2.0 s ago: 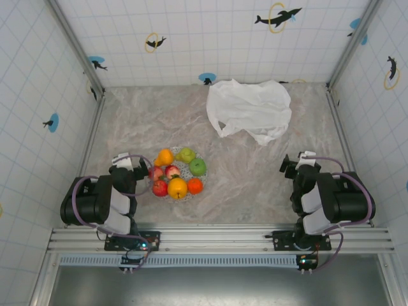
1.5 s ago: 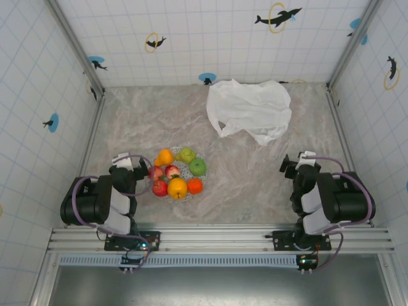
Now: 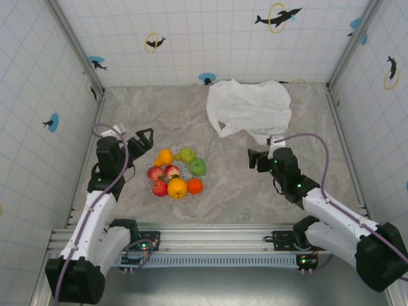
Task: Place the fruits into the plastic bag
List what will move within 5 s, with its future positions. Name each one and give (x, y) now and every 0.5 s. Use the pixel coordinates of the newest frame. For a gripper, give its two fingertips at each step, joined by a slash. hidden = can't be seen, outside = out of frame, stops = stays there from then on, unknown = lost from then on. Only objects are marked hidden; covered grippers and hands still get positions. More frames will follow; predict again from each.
white plastic bag: (250, 110) (250, 109) (249, 108) (249, 107) (258, 118) (265, 124) (269, 127) (264, 133) (257, 139) (255, 143) (256, 146)
robot's left gripper: (137, 141)/(151, 130) (171, 139)/(190, 136) (183, 127)/(202, 124) (198, 133)/(217, 133) (221, 140)/(238, 155) (223, 143)/(233, 156) (228, 139)/(228, 139) (219, 128)/(219, 128) (223, 135)/(223, 135) stops
robot's right gripper: (249, 150)/(271, 148) (241, 148)/(261, 148) (249, 136)/(270, 136) (266, 138)/(271, 139) (272, 151)/(272, 151) (275, 154)/(275, 154) (277, 162)/(277, 162) (271, 178)/(271, 178) (265, 162)/(280, 161) (256, 149)/(280, 138) (251, 146)/(269, 134)

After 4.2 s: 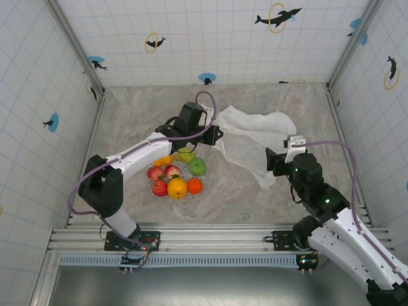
white plastic bag: (256, 140) (255, 145) (254, 147) (249, 149) (256, 147) (258, 150) (261, 146) (266, 150) (264, 155) (259, 156) (254, 157)
robot's left gripper: (222, 135)/(222, 135) (223, 135)/(223, 135) (223, 137)/(223, 137) (211, 132)/(224, 133) (202, 144)/(221, 149) (214, 146)/(231, 154) (231, 146)/(232, 147) (243, 152)/(243, 152) (232, 157)/(232, 157) (223, 146)/(232, 147) (199, 139)/(217, 140)
robot's right gripper: (267, 149)/(288, 146) (250, 151)/(271, 137) (249, 147)/(259, 139) (264, 135)/(264, 135) (272, 139)/(272, 139) (274, 139)/(274, 139) (277, 137)/(277, 137) (295, 135)/(295, 135) (295, 138)/(295, 138) (280, 146)/(280, 146) (276, 144)/(276, 144)

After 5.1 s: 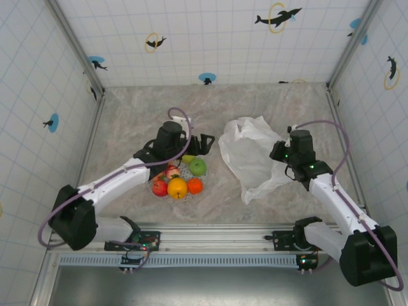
white plastic bag: (253, 157) (252, 156) (250, 155) (250, 154) (250, 154) (250, 154) (249, 154) (246, 151) (242, 151) (242, 154) (247, 154)
orange pear: (164, 157) (164, 157) (164, 157) (164, 157) (164, 157) (165, 151) (196, 149) (235, 160) (241, 150) (239, 146) (241, 148)
robot's left gripper: (195, 137)/(213, 139) (161, 149)/(182, 146) (149, 162)/(170, 159) (151, 159)/(172, 159) (155, 158)/(171, 159) (155, 147)/(168, 147) (197, 149)/(208, 152) (234, 157)/(245, 165) (239, 146)/(251, 153) (237, 141)/(249, 147) (236, 147)/(250, 156)
robot's right gripper: (275, 145)/(275, 145) (270, 146)/(270, 146) (265, 146)/(265, 146) (264, 148)/(264, 148) (264, 148)/(264, 148) (264, 148)/(264, 148) (263, 148)/(263, 148) (259, 145)/(259, 145) (255, 138)/(255, 138) (254, 149)/(254, 149) (260, 146)/(260, 146)

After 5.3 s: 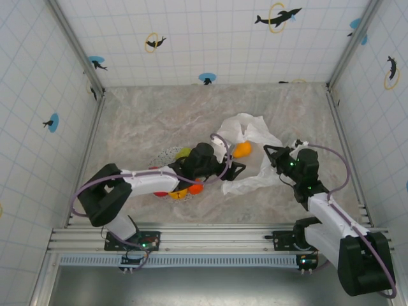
white plastic bag: (250, 154) (252, 154) (255, 154) (261, 149) (258, 150) (252, 159) stops
orange pear: (242, 150) (245, 149) (249, 150) (257, 152) (273, 161) (274, 165) stops
robot's left gripper: (232, 158)/(245, 167) (211, 159)/(226, 165) (217, 153)/(227, 156) (235, 150)/(235, 150) (225, 153)/(228, 153) (189, 150)/(205, 151) (168, 151)/(186, 157) (171, 150)/(188, 157) (172, 149)/(189, 157) (174, 150)/(189, 157) (174, 144)/(186, 148)
robot's right gripper: (265, 146)/(265, 146) (268, 144)/(268, 144) (272, 143)/(272, 143) (281, 135)/(281, 135) (282, 140)/(282, 140) (276, 143)/(276, 143) (273, 143)/(273, 143) stops

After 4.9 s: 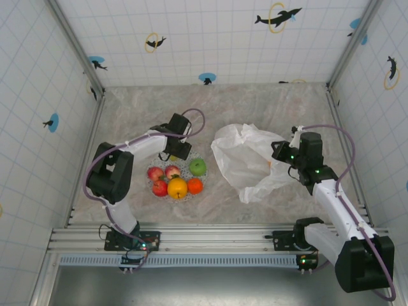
white plastic bag: (251, 161) (250, 157) (250, 154) (249, 151) (249, 153) (250, 154) (251, 156) (250, 158) stops
green pear: (179, 152) (202, 153) (225, 155) (245, 156) (253, 159) (257, 160) stops
robot's left gripper: (174, 149)/(186, 154) (185, 141)/(197, 145) (233, 156)/(244, 164) (241, 149)/(252, 156) (248, 145)/(261, 152) (247, 144)/(261, 153) (235, 159)/(247, 169) (214, 163)/(226, 173) (184, 158)/(202, 163) (188, 163)/(206, 168) (191, 164)/(204, 168)
robot's right gripper: (272, 144)/(272, 144) (270, 142)/(270, 142) (266, 144)/(266, 144) (264, 141)/(264, 141) (264, 144)/(264, 144) (267, 145)/(267, 145) (269, 150)/(269, 150) stops

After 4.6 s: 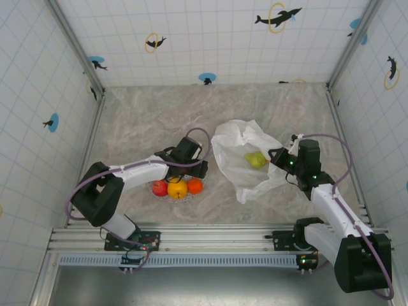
green apple: hidden hidden (236, 161) (241, 157) hidden hidden (242, 144) stops
robot's left gripper: (189, 164)/(206, 169) (190, 161)/(204, 165) (219, 165)/(230, 173) (234, 152)/(246, 161) (237, 143)/(249, 151) (239, 139)/(255, 150) (234, 145)/(249, 155) (220, 158)/(234, 167) (196, 169)/(212, 179) (192, 171)/(207, 185) (190, 177)/(203, 190)
robot's right gripper: (269, 151)/(269, 151) (268, 151)/(268, 151) (265, 151)/(265, 151) (263, 144)/(263, 144) (261, 142)/(261, 142) (262, 141)/(262, 141) (264, 142)/(264, 142) (264, 143)/(264, 143) (265, 143)/(265, 143) (266, 146)/(266, 146) (269, 146)/(269, 146)

